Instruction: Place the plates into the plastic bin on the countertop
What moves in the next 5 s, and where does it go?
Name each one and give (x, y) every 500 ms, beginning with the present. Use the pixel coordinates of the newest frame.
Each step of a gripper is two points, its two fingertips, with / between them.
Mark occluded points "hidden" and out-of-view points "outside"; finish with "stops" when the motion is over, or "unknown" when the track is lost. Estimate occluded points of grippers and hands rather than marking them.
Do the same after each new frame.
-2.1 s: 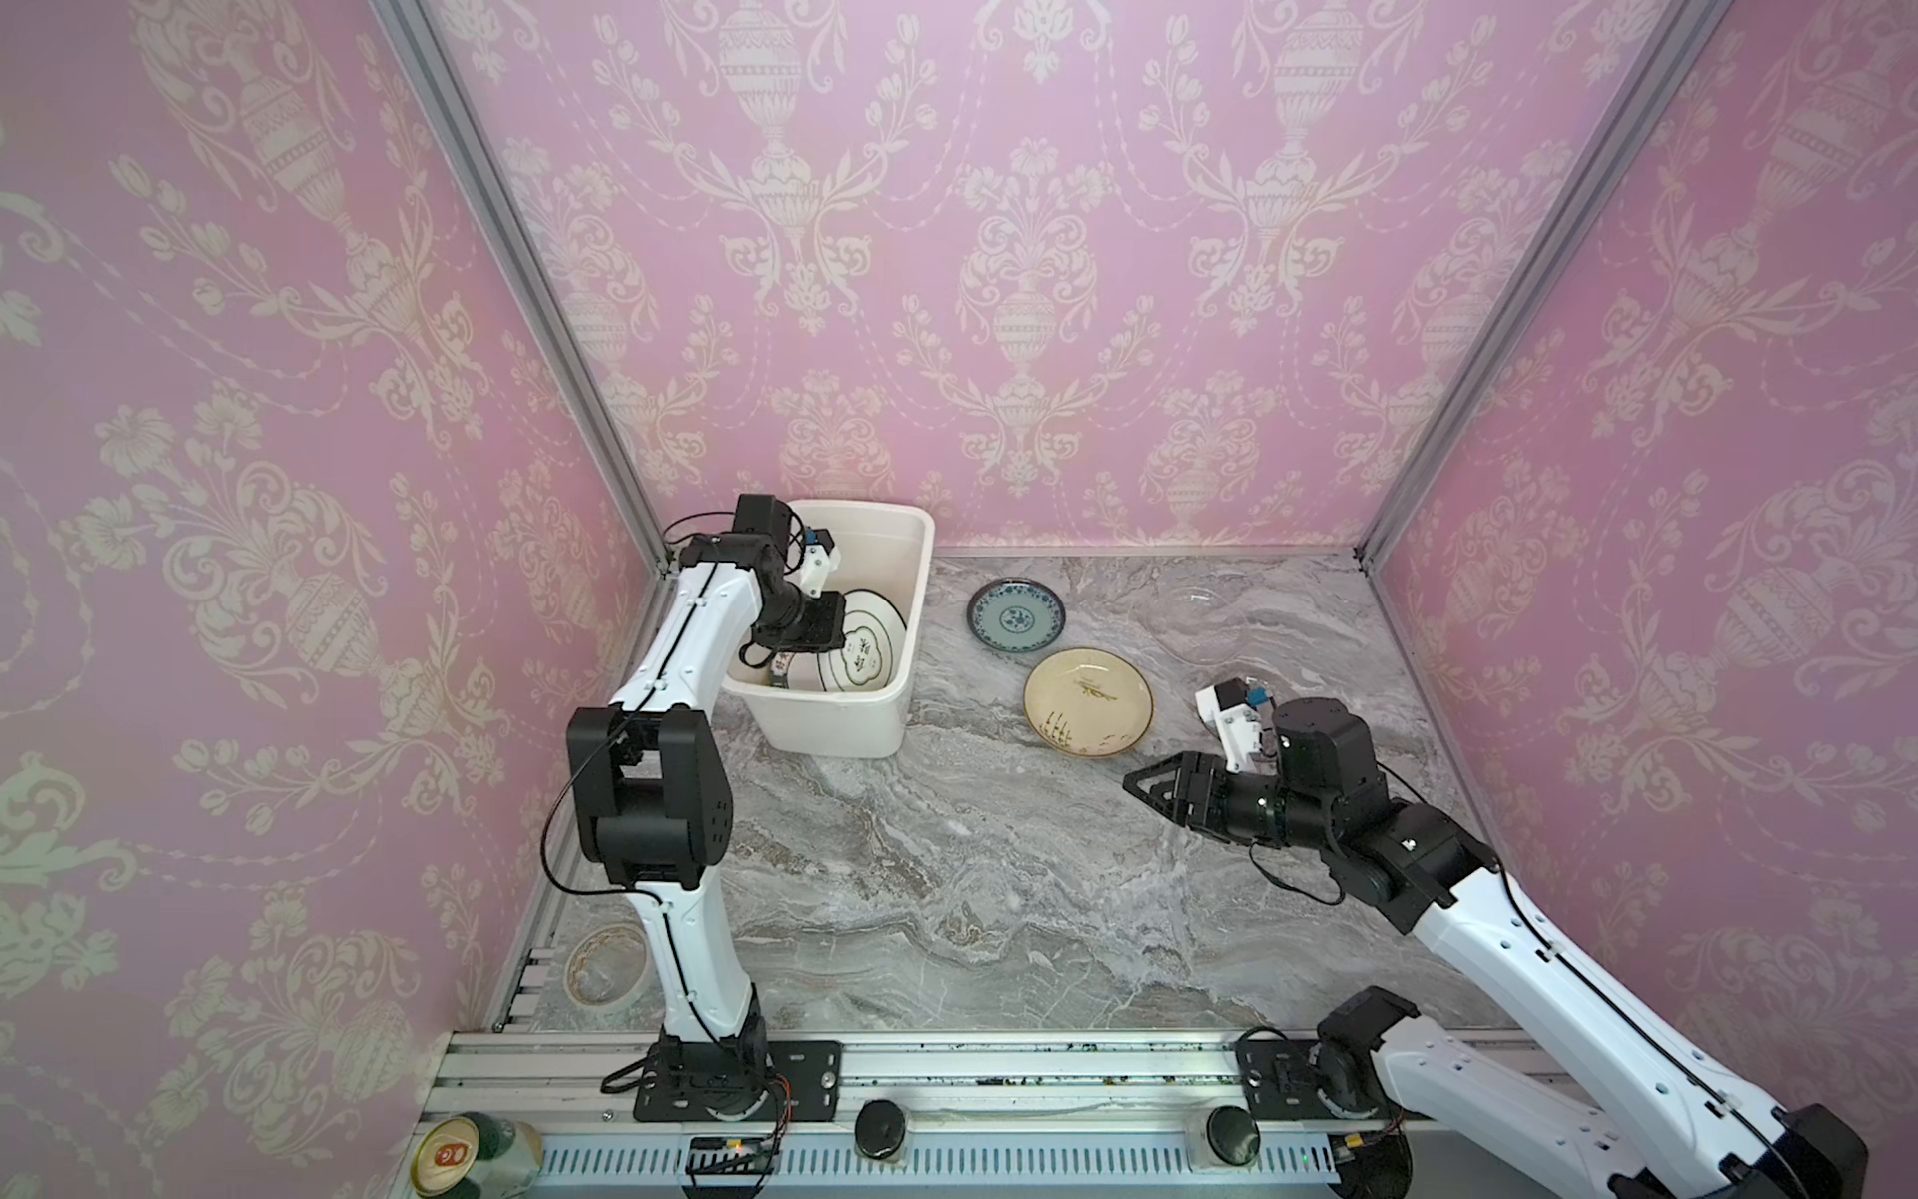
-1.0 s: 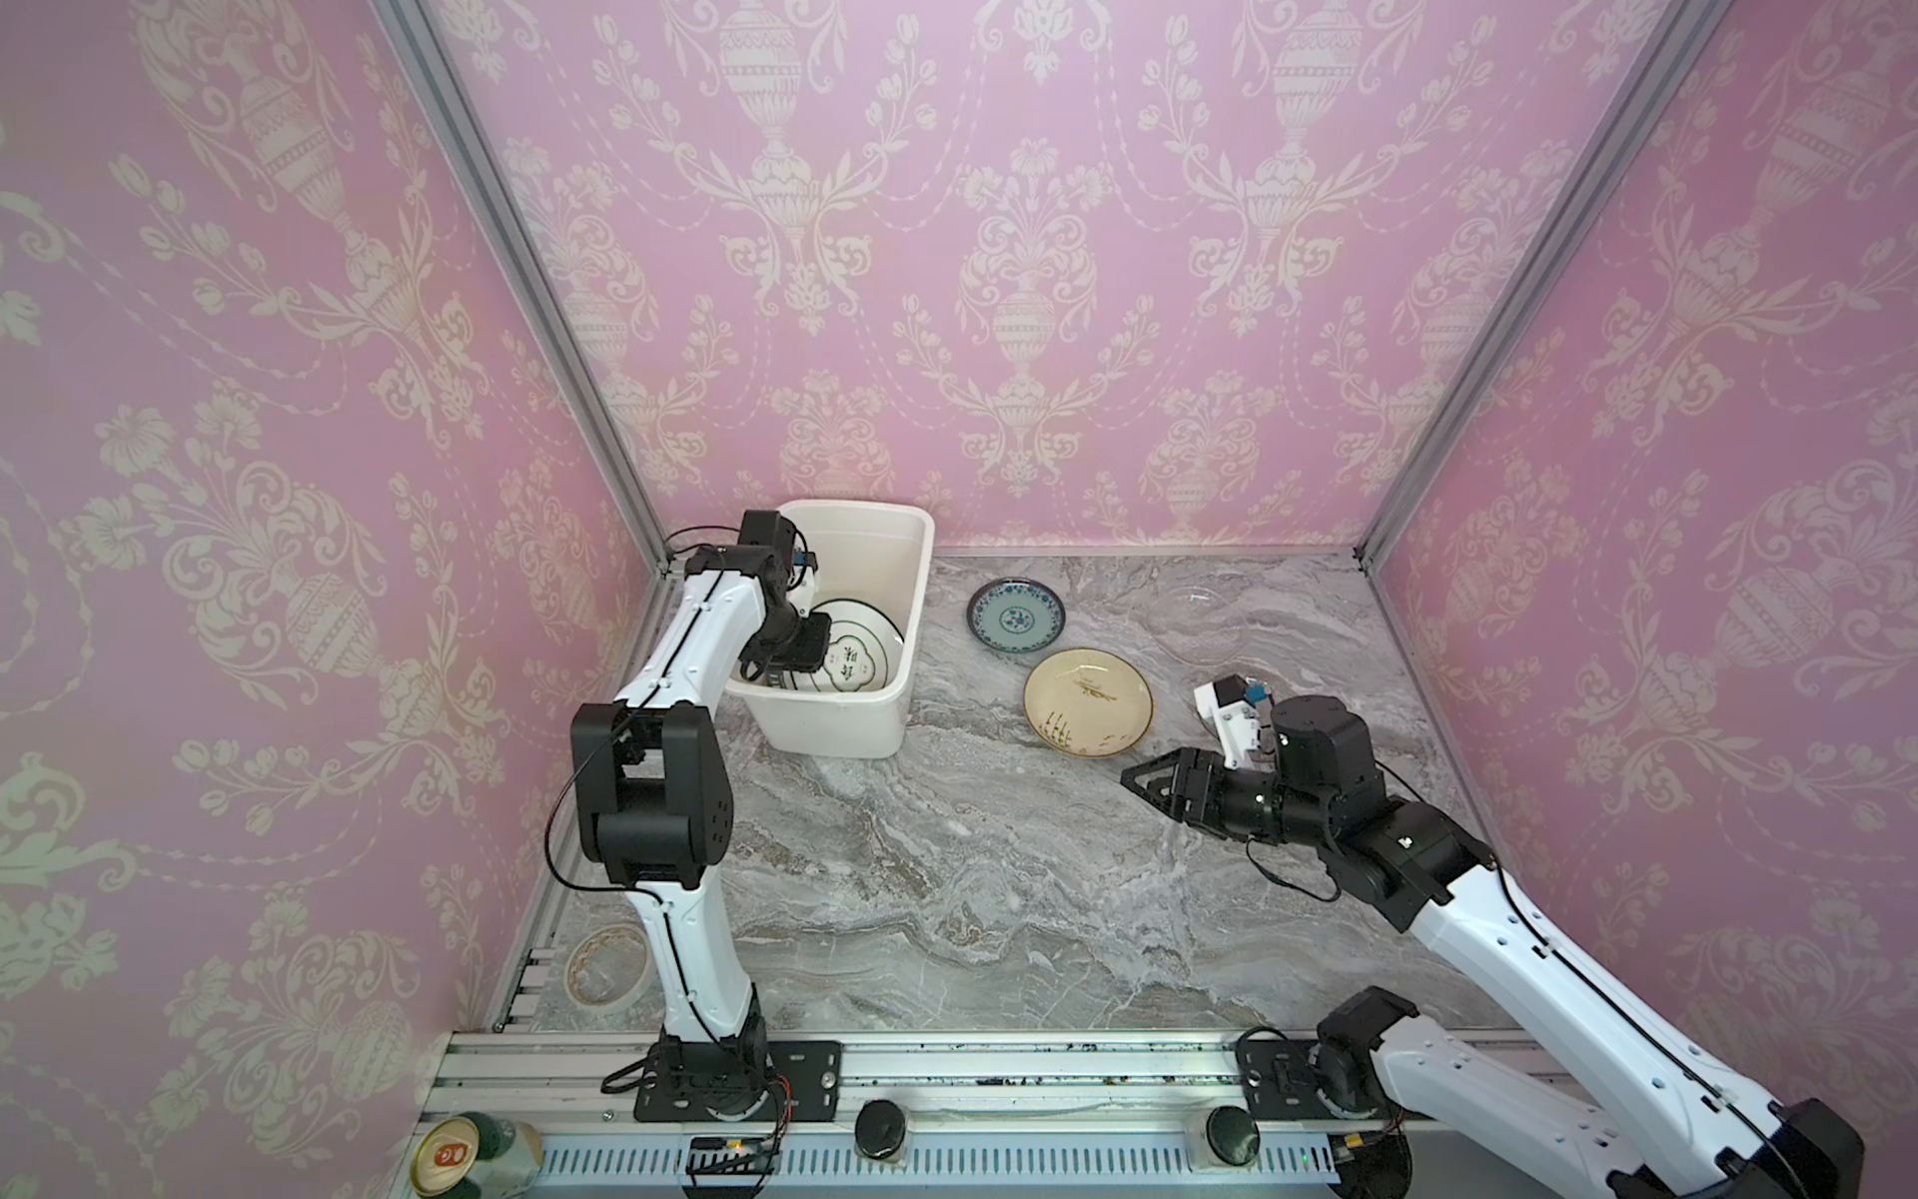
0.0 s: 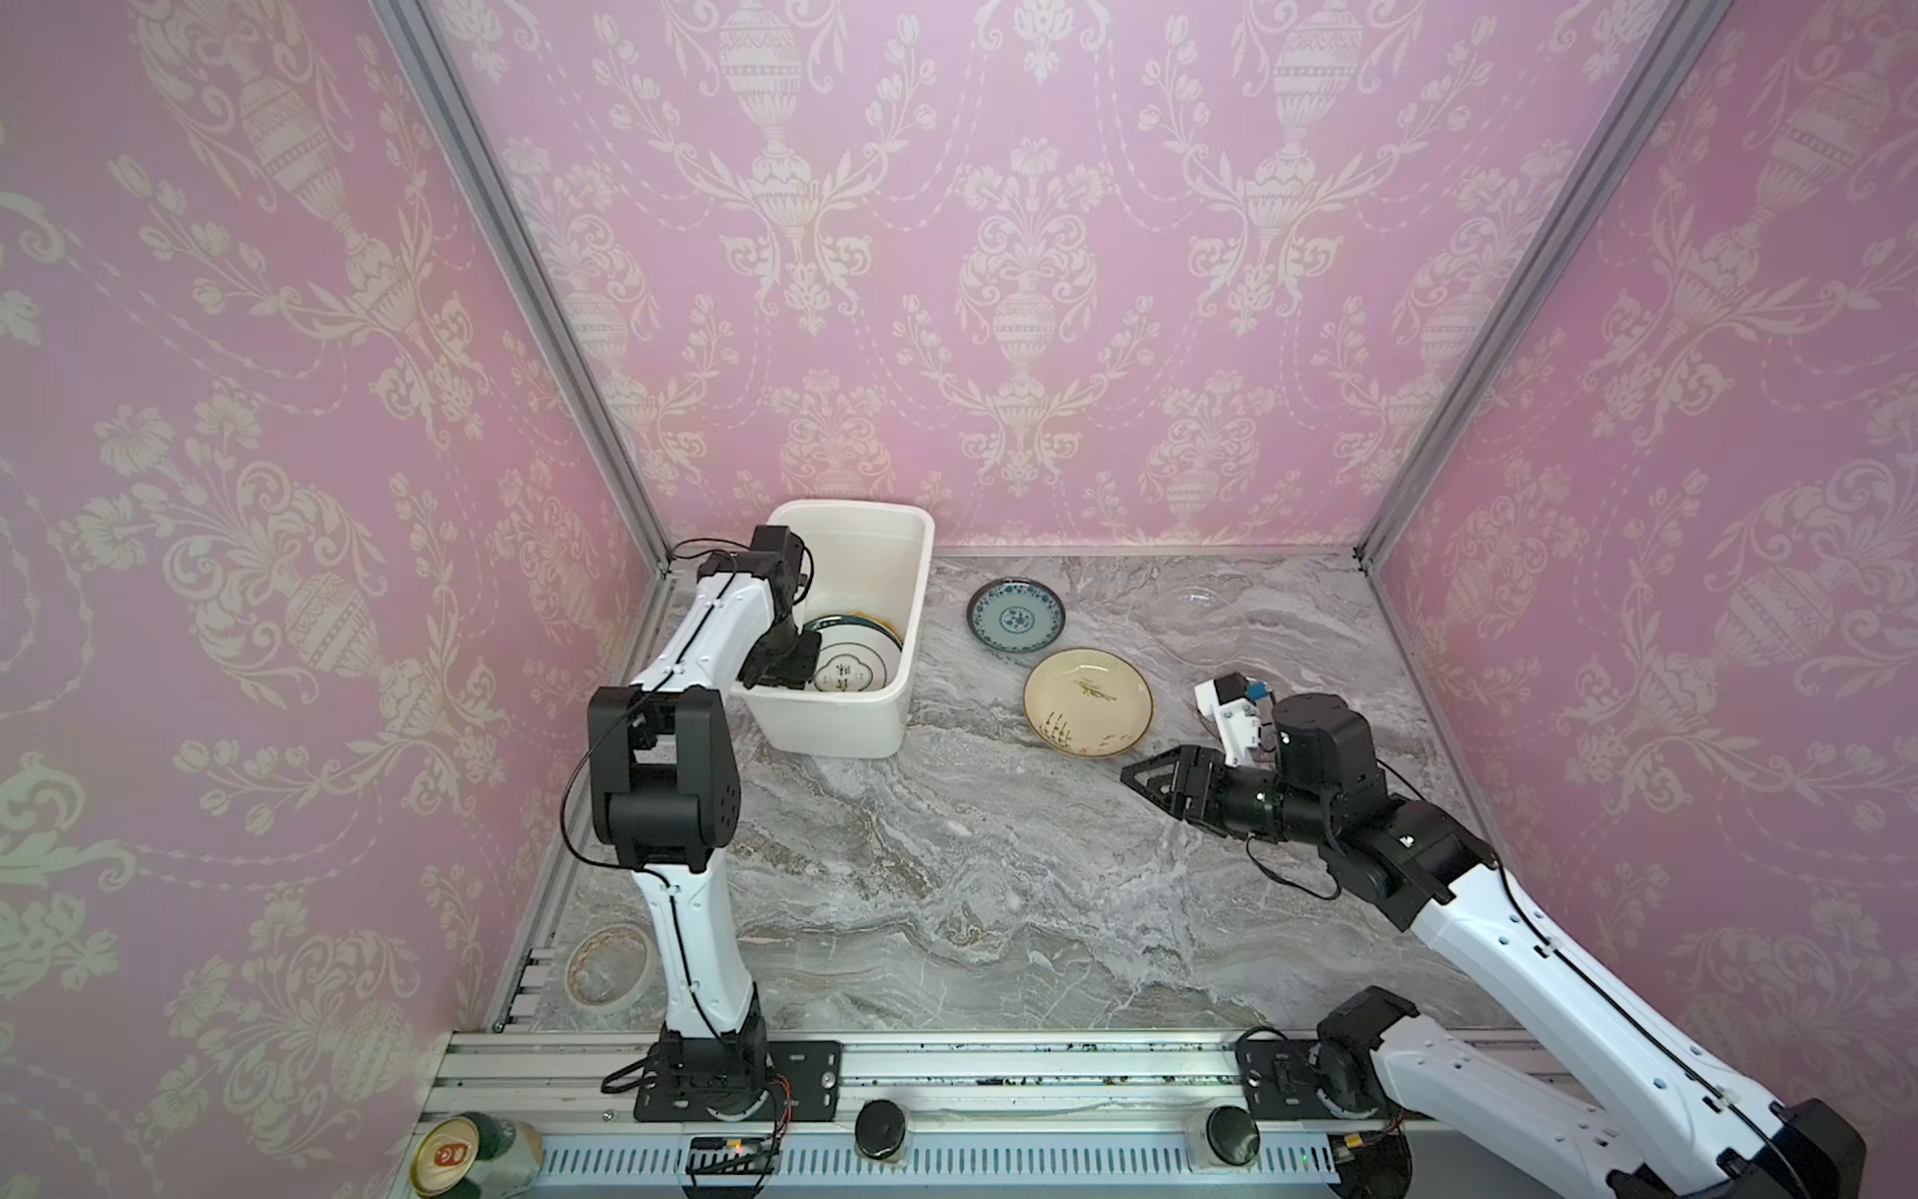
yellow floral plate: (1088, 701) (1088, 701) (1088, 701) (1088, 701) (1088, 701) (1088, 701) (1088, 701) (1086, 703) (1093, 711) (1111, 717) (1126, 726)
robot's left gripper: (768, 682)/(795, 686) (755, 650)/(802, 650) (754, 565)/(825, 542) (843, 610)/(876, 567) (1009, 699)/(1067, 664) (1009, 763)/(1064, 721) (1014, 779)/(1066, 741) (1016, 773)/(1067, 736) (1011, 759)/(1068, 729) (1030, 708)/(1096, 698) (1035, 650)/(1106, 674)
robot's right gripper: (1123, 774)/(1146, 785) (1132, 761)/(1158, 774) (1183, 715)/(1223, 740) (1200, 689)/(1237, 726) (1161, 656)/(1195, 686) (1135, 673)/(1167, 694) (1128, 693)/(1149, 705) (1135, 705)/(1137, 706) (1145, 724)/(1147, 726) (1170, 726)/(1173, 727) (1187, 738)/(1190, 739)

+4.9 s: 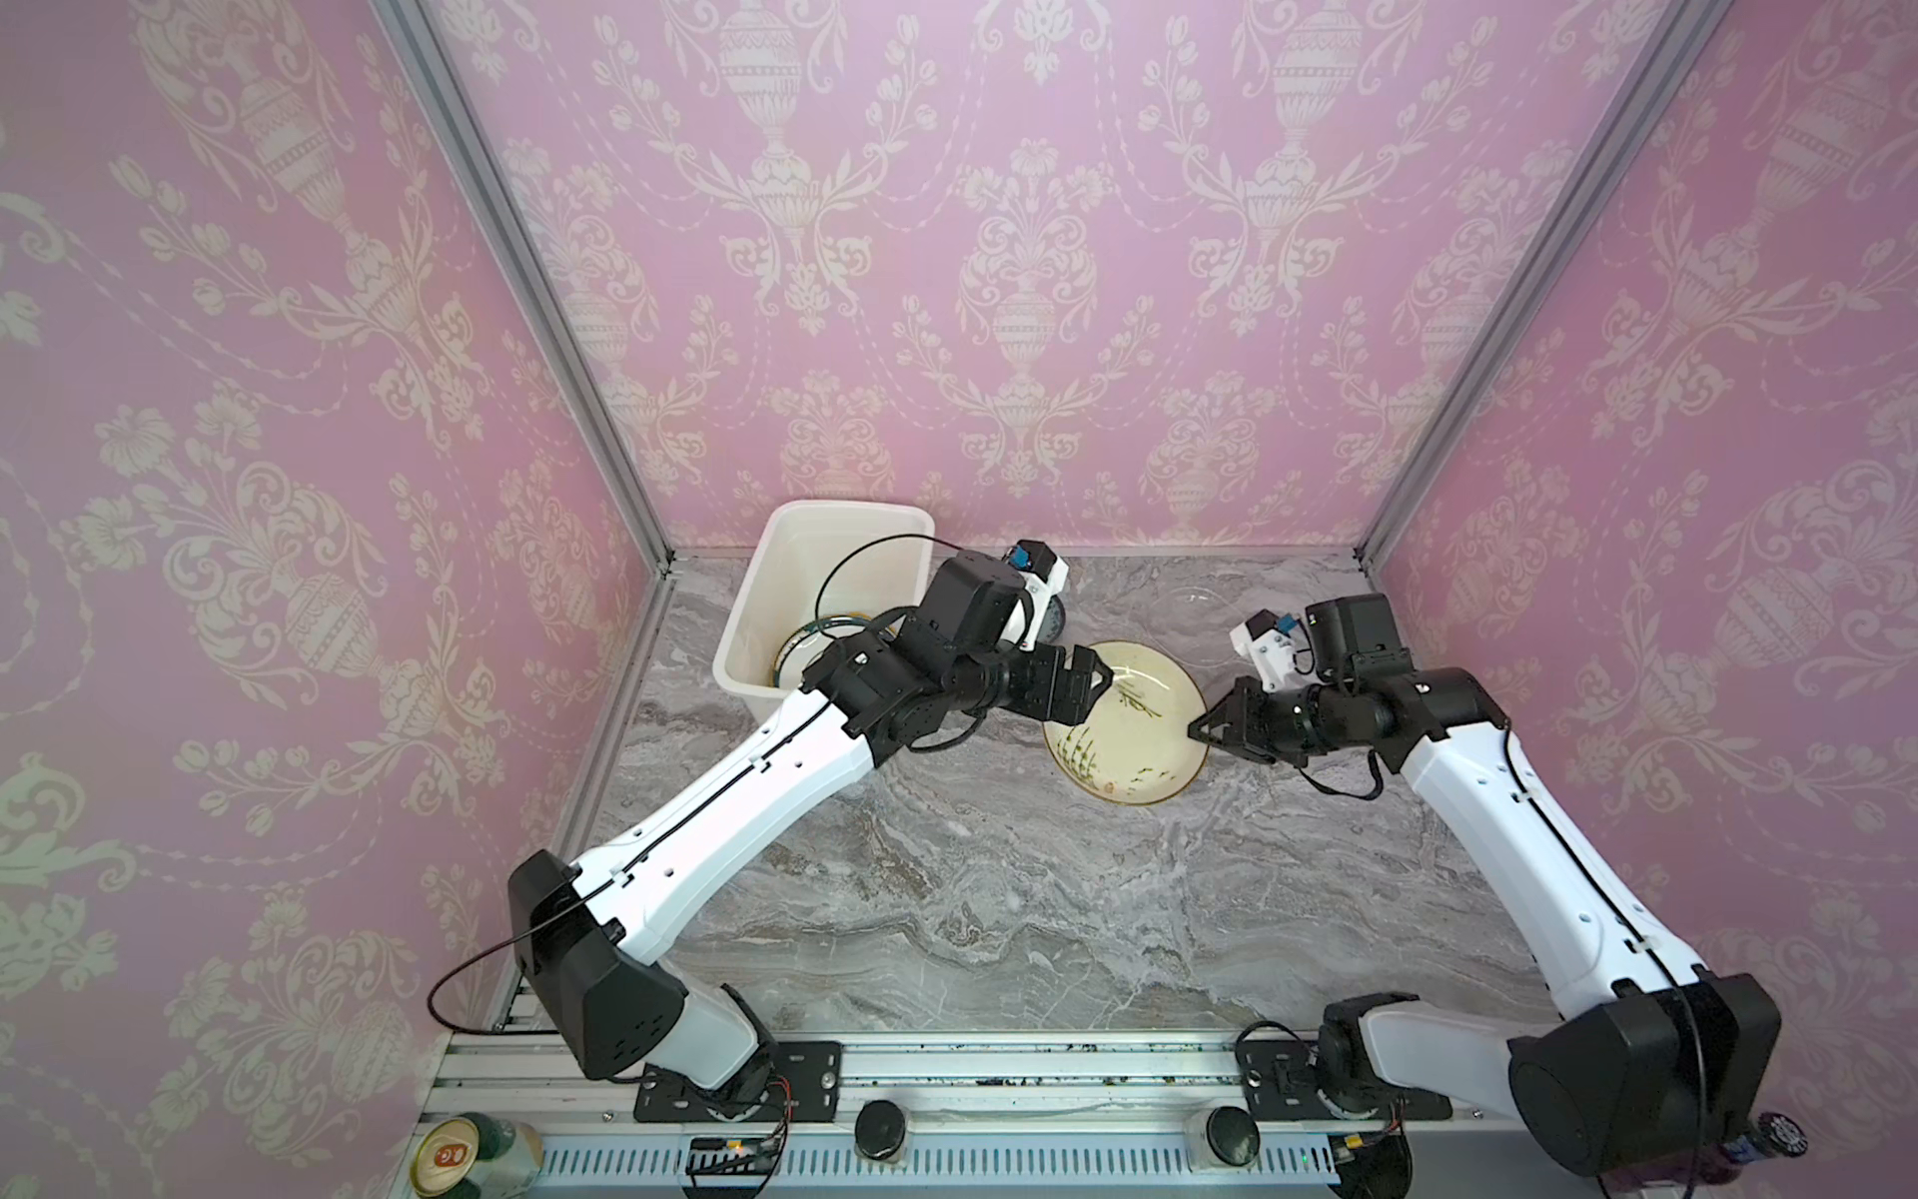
yellow floral plate: (1127, 722) (1118, 752) (1115, 762) (1115, 764) (1012, 690) (854, 609) (819, 603) (825, 617) (840, 633) stops
robot's left gripper: (1039, 661)/(1109, 680) (1013, 691)/(1073, 731) (1039, 746)/(1064, 759) (1049, 752)/(1058, 754) (961, 704)/(970, 704) (785, 623)/(795, 620) (760, 619)/(770, 617) (764, 630)/(774, 629) (788, 643)/(797, 642) (801, 660)/(810, 659) (803, 667)/(811, 665)
robot's right gripper: (1190, 731)/(1192, 732) (1180, 757)/(1183, 758) (1181, 752)/(1183, 752) (1184, 756)/(1187, 756) (1181, 726)/(1208, 727) (1178, 760)/(1205, 763) (1175, 770)/(1200, 772) (1168, 767)/(1192, 772) stops

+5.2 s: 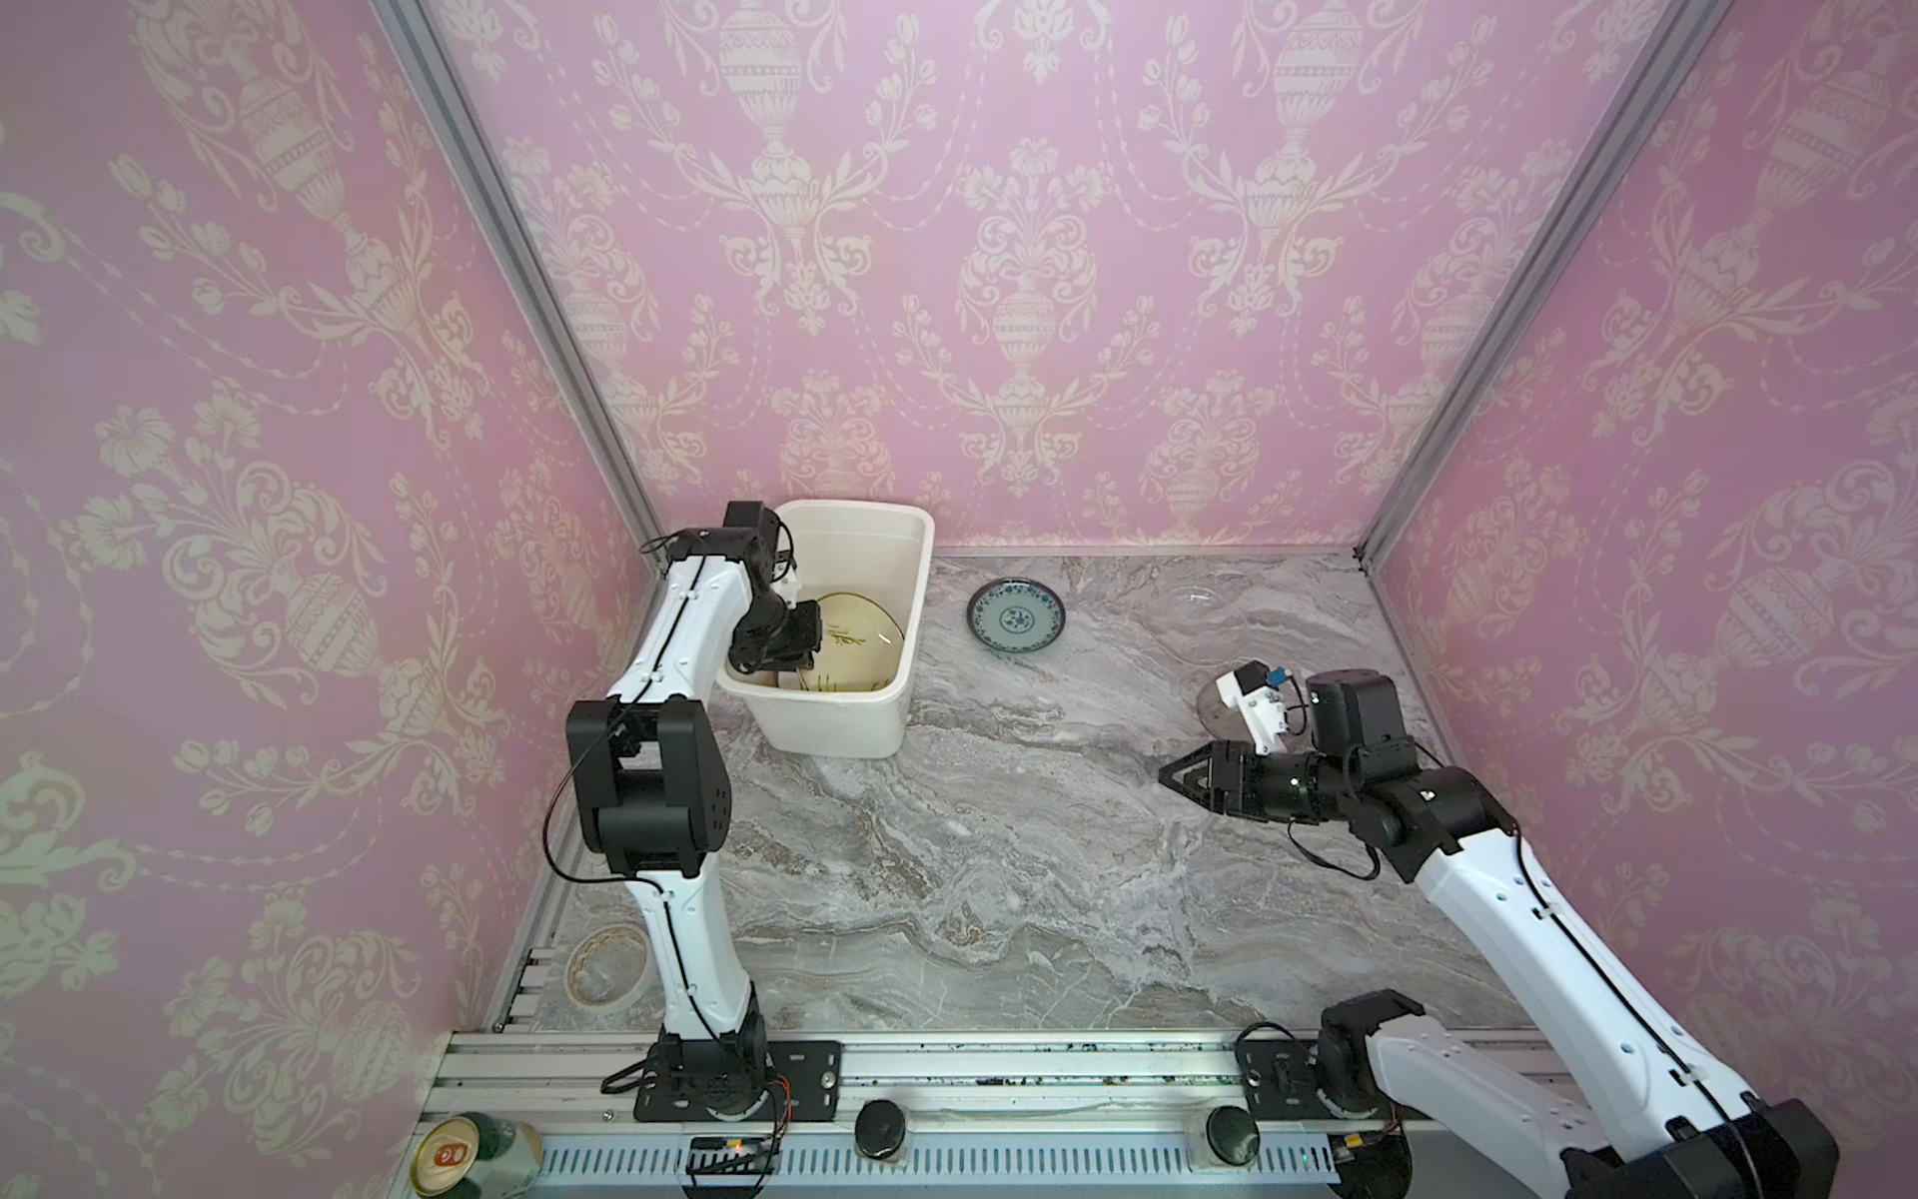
robot's left gripper: (802, 667)/(811, 665) (794, 672)/(804, 671) (774, 687)/(789, 686) (769, 688)/(792, 687) (754, 618)/(799, 606) (778, 603)/(834, 589) (909, 613)/(974, 644) (916, 627)/(981, 672) (927, 619)/(991, 662) (931, 619)/(995, 660) (913, 602)/(982, 640)
robot's right gripper: (1160, 775)/(1183, 781) (1158, 773)/(1181, 778) (1158, 772)/(1180, 778) (1158, 772)/(1180, 778) (1173, 741)/(1208, 756) (1194, 667)/(1226, 695) (1142, 627)/(1167, 659) (1076, 587)/(1097, 615) (1047, 617)/(1066, 639) (1039, 627)/(1047, 637) (1043, 638)/(1044, 639)

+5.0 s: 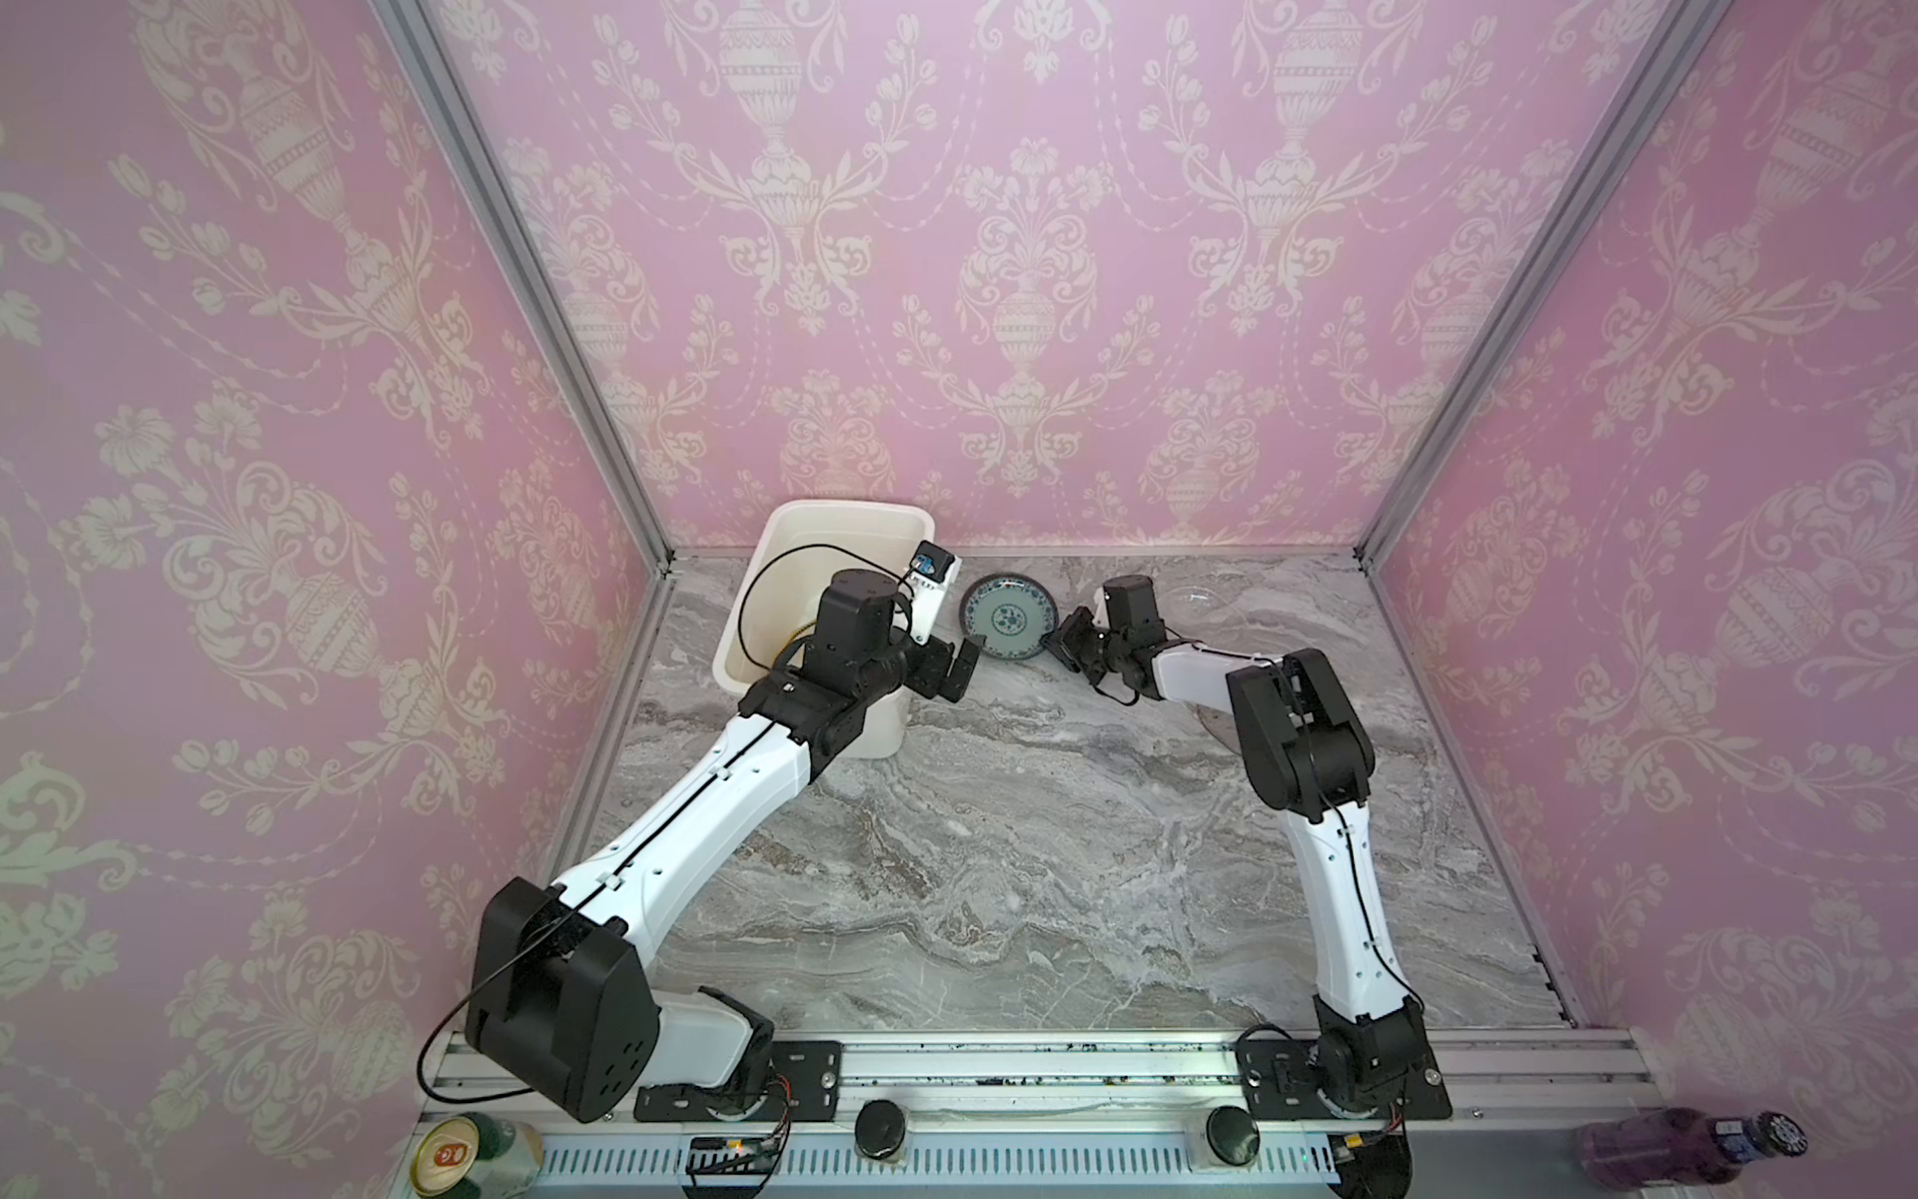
blue patterned plate: (1010, 614) (1025, 620) (1025, 623) (1037, 686) (1032, 709) (1026, 716) (887, 611) (851, 607) (843, 627) (837, 645) (843, 649)
robot's left gripper: (912, 602)/(982, 640) (859, 568)/(944, 590) (860, 608)/(939, 619) (915, 688)/(969, 691) (958, 712)/(973, 710) (968, 713)/(972, 713) (831, 619)/(835, 618) (761, 583)/(765, 583) (783, 615)/(787, 616) (800, 642)/(804, 643) (802, 649)/(807, 649)
robot's right gripper: (1043, 638)/(1044, 639) (1062, 644)/(1064, 645) (1078, 639)/(1080, 640) (1098, 696)/(1100, 697) (1093, 720)/(1094, 721) (1089, 721)/(1096, 724) (1118, 721)/(1155, 734) (1128, 761)/(1164, 776) (1118, 768)/(1153, 783) stops

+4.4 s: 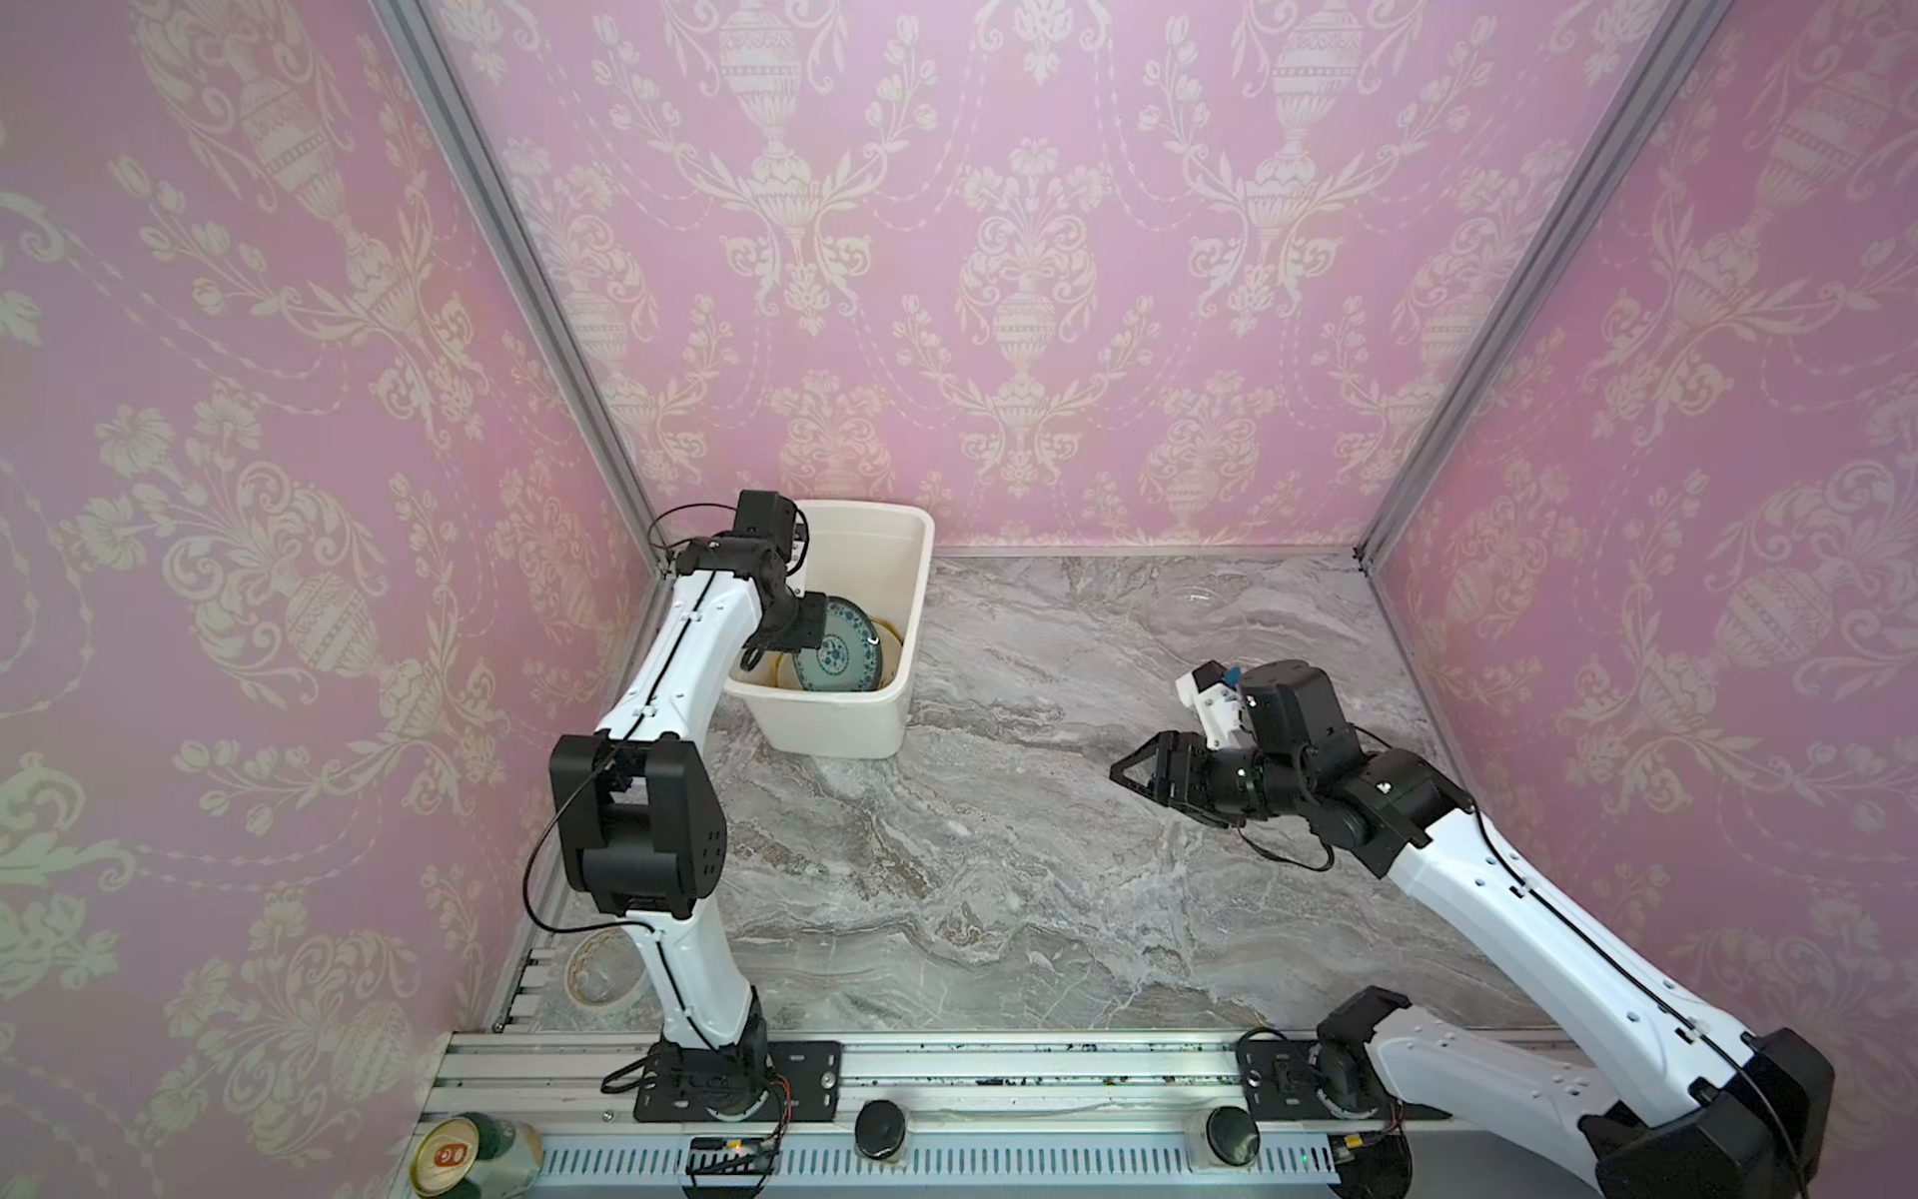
robot's left gripper: (795, 638)/(799, 639) (804, 648)/(807, 648) (787, 680)/(801, 681) (782, 681)/(798, 682) (765, 676)/(795, 678) (705, 577)/(778, 565) (893, 543)/(956, 555) (1072, 607)/(1121, 656) (1129, 660)/(1164, 735) (1131, 659)/(1166, 738) (1082, 600)/(1140, 669)
robot's right gripper: (1112, 773)/(1146, 788) (1110, 774)/(1144, 789) (1108, 771)/(1142, 785) (1107, 770)/(1141, 785) (1110, 765)/(1145, 780) (1182, 701)/(1222, 725) (1272, 654)/(1305, 693) (1294, 716)/(1323, 757) (1278, 731)/(1294, 756) (1277, 744)/(1278, 745) (1280, 742)/(1281, 743)

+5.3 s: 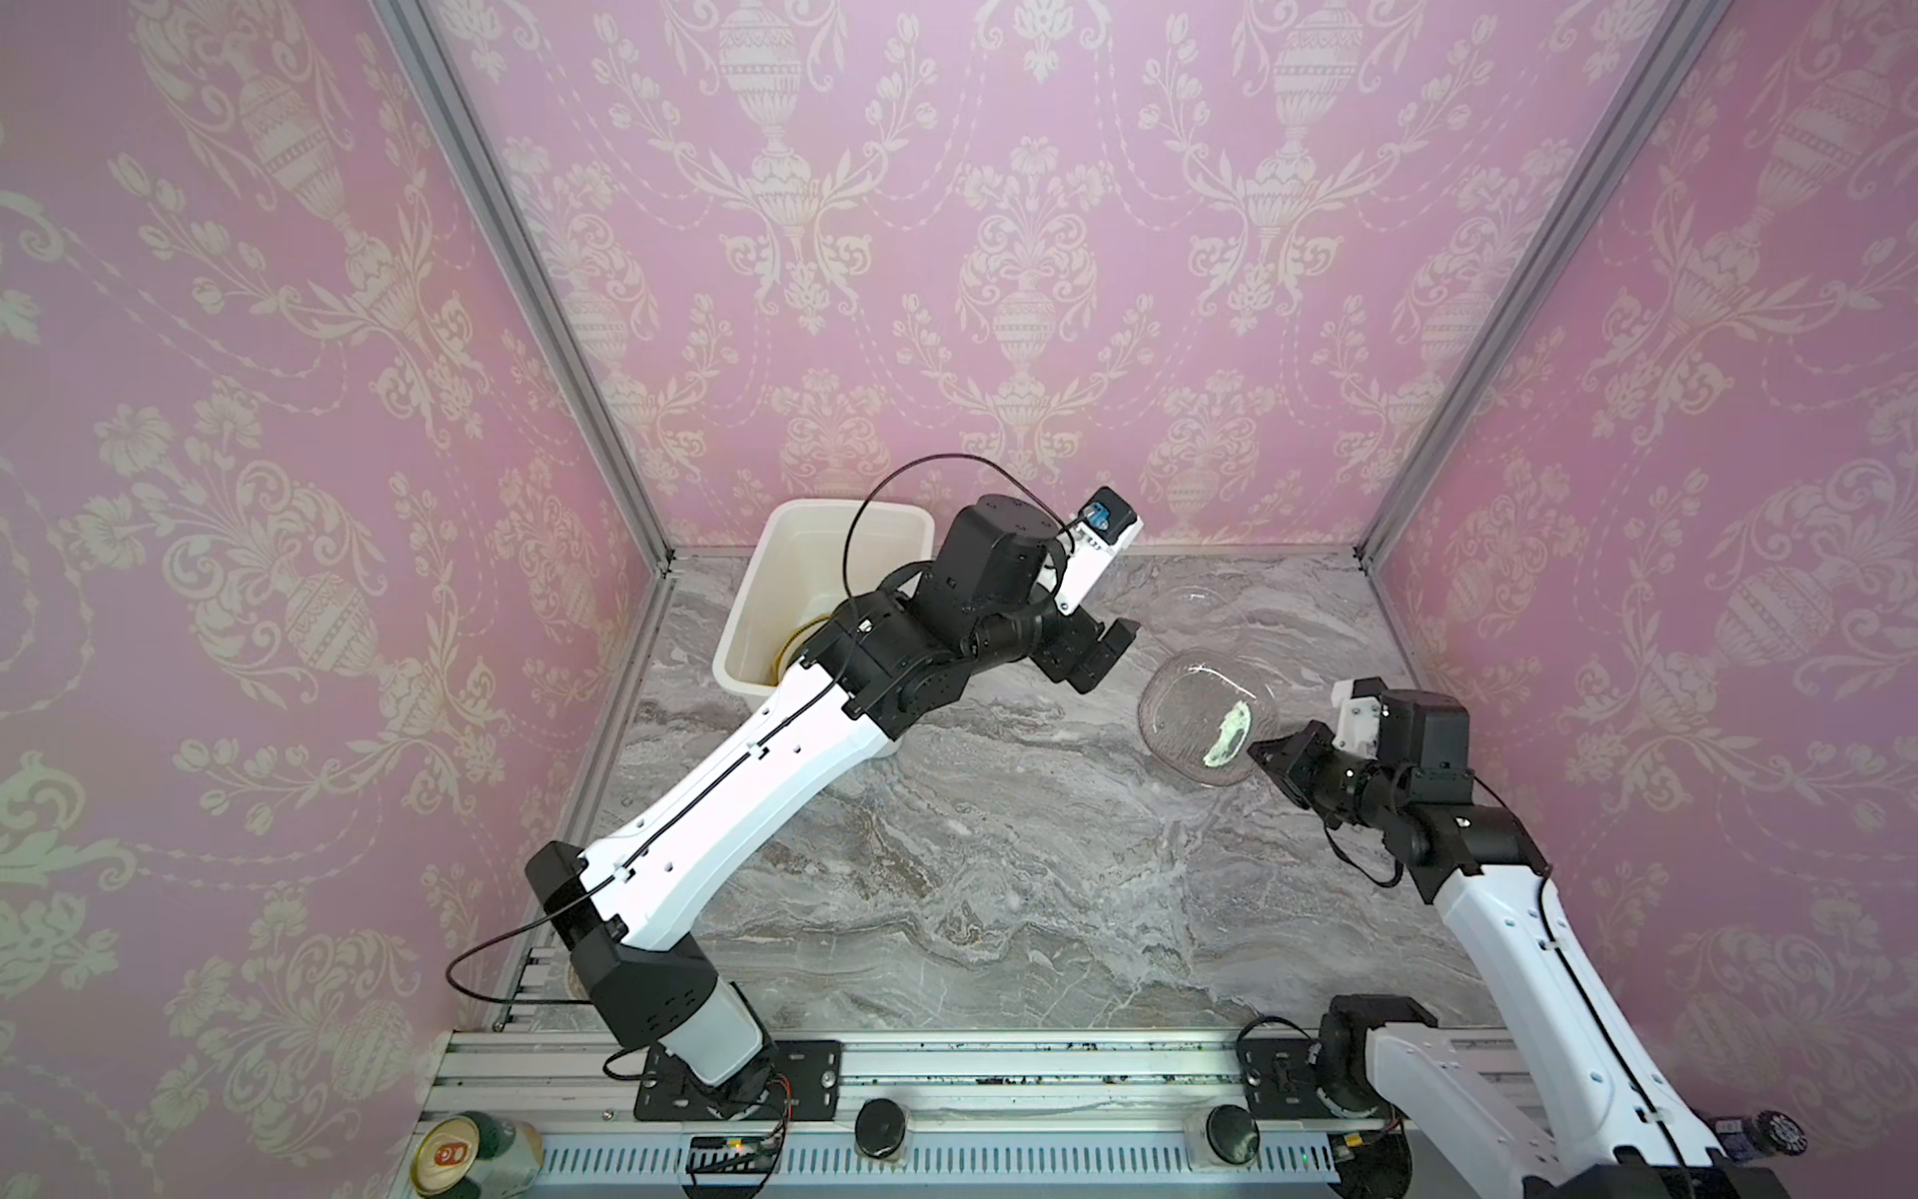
clear glass plate: (1208, 716) (1124, 722) (1079, 729) (1064, 725) (1037, 707) (872, 591) (794, 608) (813, 633) (834, 651) stops
robot's left gripper: (1063, 563)/(1131, 628) (1011, 674)/(1074, 689) (999, 724)/(1035, 722) (1008, 723)/(1011, 722) (980, 708)/(983, 708) (826, 602)/(831, 602) (750, 617)/(754, 616) (774, 650)/(777, 650) (783, 669)/(786, 669) (780, 673)/(789, 673) (765, 669)/(794, 667)
robot's right gripper: (1252, 749)/(1252, 749) (1174, 737)/(1175, 737) (1131, 742)/(1132, 742) (1117, 739)/(1118, 739) (1112, 726)/(1142, 744) (1129, 751)/(1162, 769) (1123, 777)/(1154, 794) (1118, 770)/(1147, 788) stops

